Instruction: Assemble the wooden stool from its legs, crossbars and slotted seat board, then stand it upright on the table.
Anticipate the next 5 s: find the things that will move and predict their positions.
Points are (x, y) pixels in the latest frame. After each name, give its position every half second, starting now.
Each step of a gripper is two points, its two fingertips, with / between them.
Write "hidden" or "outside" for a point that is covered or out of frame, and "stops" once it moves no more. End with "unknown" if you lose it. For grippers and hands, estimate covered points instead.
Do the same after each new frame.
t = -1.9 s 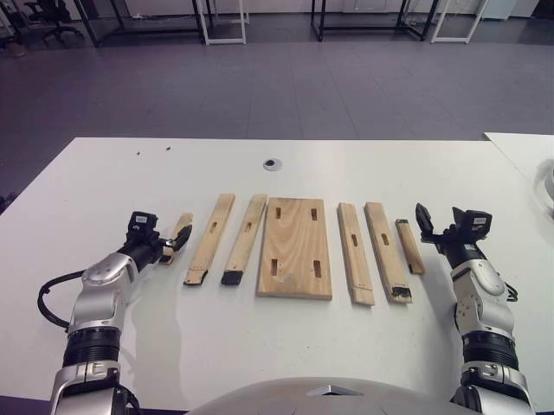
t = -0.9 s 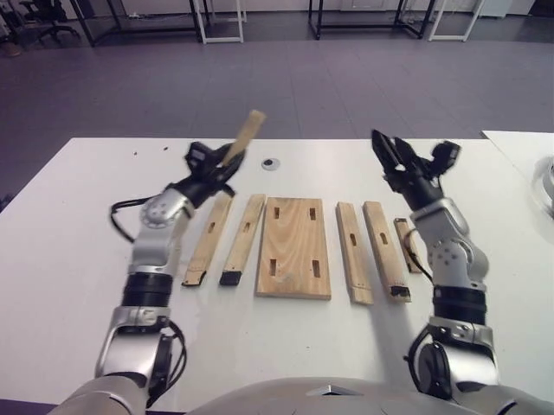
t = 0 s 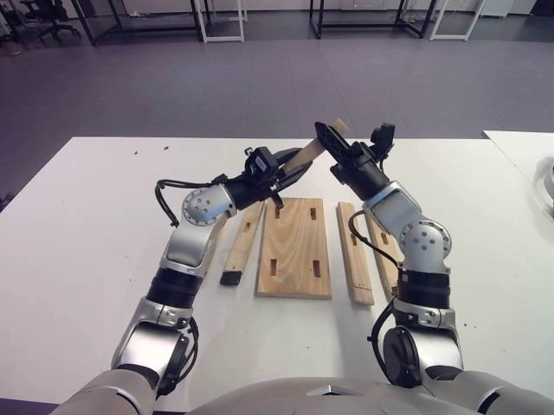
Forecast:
short wooden crossbar: (313, 149) (381, 210) (376, 215) (371, 220) (371, 219) (371, 218) (350, 176) (338, 173) (281, 203) (266, 226) (286, 239)
slotted wooden leg: (356, 253) (356, 253) (359, 252) (363, 251) (364, 250) (364, 249) (325, 199) (303, 186) (245, 212) (226, 225) (241, 224)
left gripper: (302, 148)/(313, 161) (231, 138)/(255, 149) (229, 145)/(253, 156) (226, 152)/(251, 163) (226, 154)/(251, 164) (231, 155)/(255, 165) (281, 132)/(299, 132) (289, 139)/(301, 137) (230, 178)/(240, 175) (215, 197)/(226, 193) (236, 197)/(251, 195)
right gripper: (315, 123)/(328, 126) (389, 189)/(399, 193) (377, 195)/(386, 196) (365, 201)/(374, 200) (354, 229)/(375, 224) (351, 248)/(377, 242) (318, 209)/(341, 196) (300, 201)/(325, 188) (321, 227)/(342, 212) (329, 252)/(348, 234) (325, 272)/(341, 252)

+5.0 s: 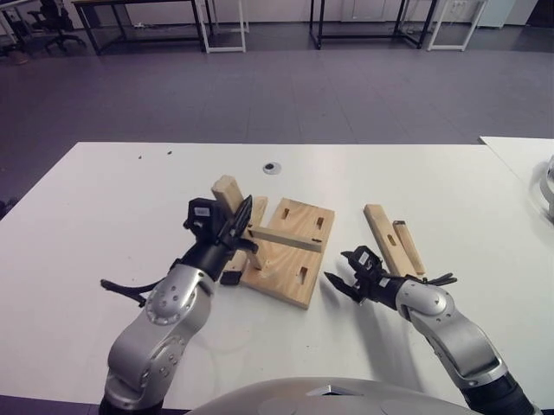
slotted wooden seat board: (290, 252) (301, 252) (312, 252) (312, 252) (312, 252) (312, 252) (312, 252) (312, 252) (319, 254) (335, 246) (332, 240)
short wooden crossbar: (286, 239) (305, 241) (324, 243) (324, 243) (324, 243) (324, 243) (324, 243) (324, 243) (337, 246) (362, 234) (353, 230)
slotted wooden leg: (241, 224) (257, 230) (274, 235) (274, 235) (274, 235) (274, 235) (274, 235) (274, 235) (287, 241) (317, 234) (310, 227)
black-tipped wooden leg: (245, 239) (244, 239) (242, 239) (243, 239) (253, 222) (302, 136) (323, 133) (385, 227) (409, 241) (411, 224) (403, 220)
left gripper: (236, 197)/(251, 195) (222, 162)/(249, 164) (207, 126)/(247, 132) (227, 235)/(253, 246) (237, 225)/(253, 236) (273, 150)/(290, 167) (285, 137)/(299, 163) (243, 216)/(267, 245) (242, 233)/(271, 262) (257, 192)/(292, 218) (291, 141)/(336, 155)
right gripper: (325, 272)/(341, 252) (358, 237)/(380, 221) (392, 201)/(420, 189) (380, 207)/(405, 197) (368, 186)/(392, 177) (346, 84)/(363, 85) (350, 82)/(367, 86) (415, 184)/(430, 189) (432, 197)/(448, 201) (419, 182)/(435, 183) (369, 210)/(404, 203)

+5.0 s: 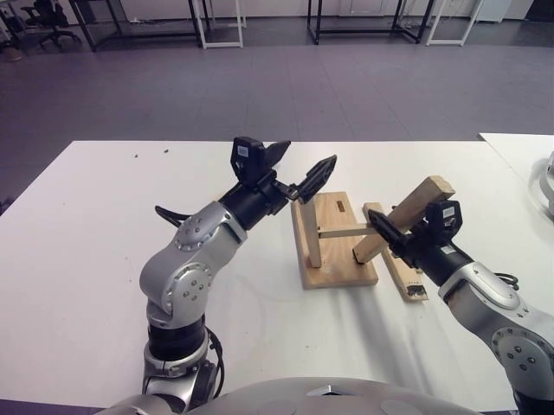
slotted wooden seat board: (332, 240) (327, 236) (321, 233) (320, 245) (319, 257) (319, 262) (315, 252) (299, 249) (301, 246) (304, 242) (306, 239)
short wooden crossbar: (353, 230) (345, 225) (329, 220) (313, 232) (297, 244) (288, 249) (268, 214) (253, 203) (271, 191) (290, 179) (308, 167)
slotted wooden leg: (310, 227) (304, 220) (286, 205) (276, 209) (265, 214) (258, 215) (264, 186) (262, 172) (289, 169) (315, 165) (341, 162)
black-tipped wooden leg: (403, 220) (390, 215) (374, 219) (353, 242) (332, 265) (322, 275) (265, 246) (233, 222) (247, 202) (261, 181) (275, 161)
left gripper: (291, 141)/(336, 155) (299, 179)/(341, 192) (294, 40)/(351, 77) (250, 116)/(294, 150) (205, 193)/(237, 222) (228, 242)/(245, 281) (240, 214)/(261, 247) (211, 210)/(235, 243) (225, 211)/(248, 244) (238, 211)/(261, 246) (252, 212)/(274, 247)
right gripper: (369, 210)/(404, 203) (359, 209)/(395, 203) (401, 98)/(422, 86) (356, 159)/(376, 146) (312, 220)/(329, 206) (365, 207)/(384, 193) (367, 239)/(371, 218) (343, 201)/(356, 184) (361, 212)/(377, 200) (380, 223)/(398, 216) (398, 234)/(419, 233)

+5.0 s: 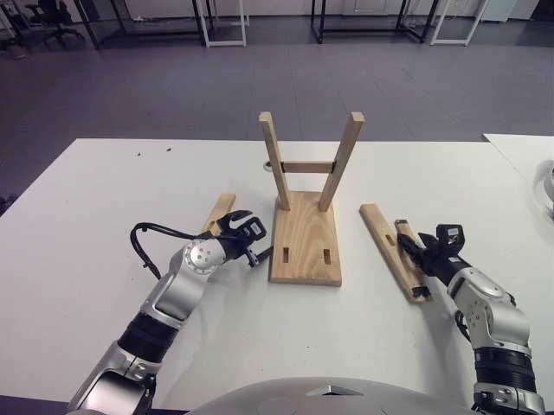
short wooden crossbar: (412, 246) (388, 195) (364, 143) (306, 155) (249, 167) (201, 181) (190, 204) (190, 205) (197, 206) stops
left gripper: (252, 212)/(274, 247) (283, 163)/(312, 177) (315, 113)/(350, 106) (271, 126)/(298, 122) (227, 138)/(246, 137) (190, 153)/(203, 155) (179, 180)/(190, 180) (179, 180)/(190, 181) (190, 183)/(201, 184) (194, 192)/(209, 195) (188, 227)/(209, 236)
right gripper: (398, 234)/(419, 233) (376, 193)/(396, 186) (354, 151)/(372, 140) (360, 162)/(379, 151) (366, 172)/(385, 163) (371, 183)/(391, 175) (375, 195)/(394, 188) (372, 196)/(390, 189) (369, 197)/(387, 189) (366, 200)/(385, 190) (363, 204)/(382, 195)

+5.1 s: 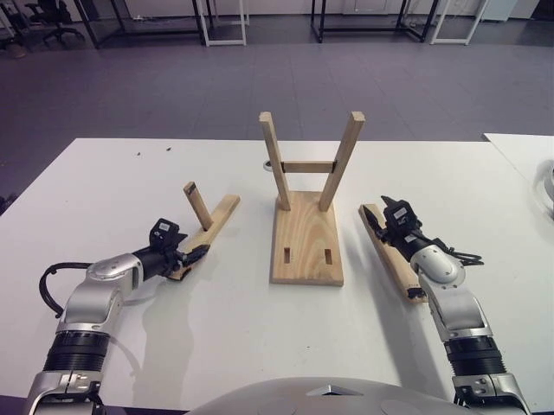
slotted wooden seat board: (306, 239) (306, 239) (306, 239) (306, 239) (306, 239) (310, 237) (316, 234) (325, 231) stops
short wooden crossbar: (198, 207) (190, 203) (195, 84) (254, 113) (297, 153) (332, 180) (362, 199) (350, 210) (342, 215) stops
slotted wooden leg: (341, 162) (341, 162) (341, 162) (341, 162) (341, 162) (342, 160) (343, 156) (344, 153) (340, 152) stops
black-tipped wooden leg: (203, 238) (195, 232) (241, 107) (291, 129) (325, 165) (361, 190) (397, 208) (393, 204) (386, 206) stops
black-tipped wooden leg: (393, 253) (393, 253) (393, 253) (393, 253) (393, 253) (393, 253) (393, 253) (393, 253) (393, 253) (393, 253) (409, 206)
left gripper: (187, 234)/(209, 246) (181, 235)/(198, 243) (213, 134)/(239, 144) (256, 148)/(275, 165) (270, 165)/(287, 187) (262, 181)/(282, 205) (239, 197)/(266, 222) (241, 199)/(269, 225) (245, 198)/(273, 224) (243, 197)/(270, 223) (255, 154)/(284, 172)
right gripper: (363, 205)/(381, 195) (361, 201)/(379, 193) (323, 74)/(344, 80) (316, 79)/(332, 82) (348, 123)/(362, 126) (381, 152)/(394, 155) (415, 171)/(429, 174) (397, 168)/(412, 171) (388, 181)/(407, 182) (393, 201)/(421, 200) (406, 187)/(437, 184)

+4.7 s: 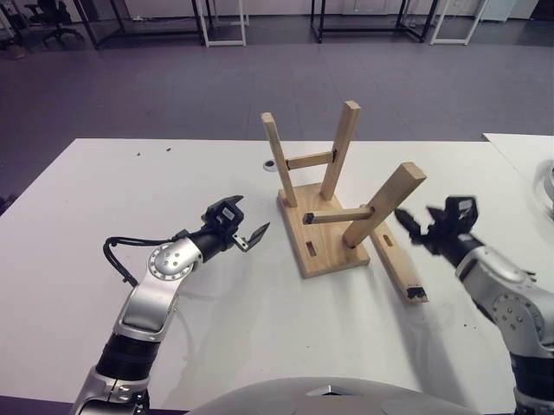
slotted wooden seat board: (322, 229) (322, 229) (321, 230) (319, 230) (319, 230) (319, 230) (312, 229) (299, 227) (298, 226) (302, 226) (312, 229)
short wooden crossbar: (338, 215) (338, 215) (336, 217) (333, 218) (333, 218) (333, 218) (320, 216) (298, 212) (295, 210) (305, 211) (322, 218)
slotted wooden leg: (340, 150) (341, 149) (342, 149) (343, 150) (343, 150) (342, 151) (338, 153) (336, 154) (340, 155) (350, 156) (351, 155)
black-tipped wooden leg: (279, 160) (279, 158) (279, 157) (280, 157) (280, 157) (280, 157) (277, 156) (273, 153) (278, 150) (287, 146) (287, 150)
black-tipped wooden leg: (383, 206) (385, 205) (383, 207) (382, 209) (382, 209) (380, 209) (367, 210) (344, 212) (340, 213) (351, 215) (370, 216)
black-tipped wooden leg: (393, 253) (419, 174) (383, 87) (325, 49) (257, 55) (218, 120) (226, 192) (237, 206) (249, 198) (265, 195) (281, 205)
left gripper: (242, 196)/(269, 222) (263, 125)/(295, 139) (270, 41)/(301, 45) (262, 0)/(288, 0) (204, 0)/(222, 0) (182, 73)/(196, 71) (203, 160)/(214, 156) (218, 176)/(228, 172) (239, 168)/(251, 164) (260, 167)/(281, 165) (279, 121)/(314, 126)
right gripper: (396, 209)/(427, 207) (413, 172)/(445, 168) (380, 118)/(412, 98) (329, 88)/(361, 52) (374, 43)/(423, 21) (400, 105)/(444, 91) (371, 216)/(394, 199) (332, 241)/(352, 222) (329, 240)/(346, 218) (337, 238)/(352, 214) (368, 184)/(389, 163)

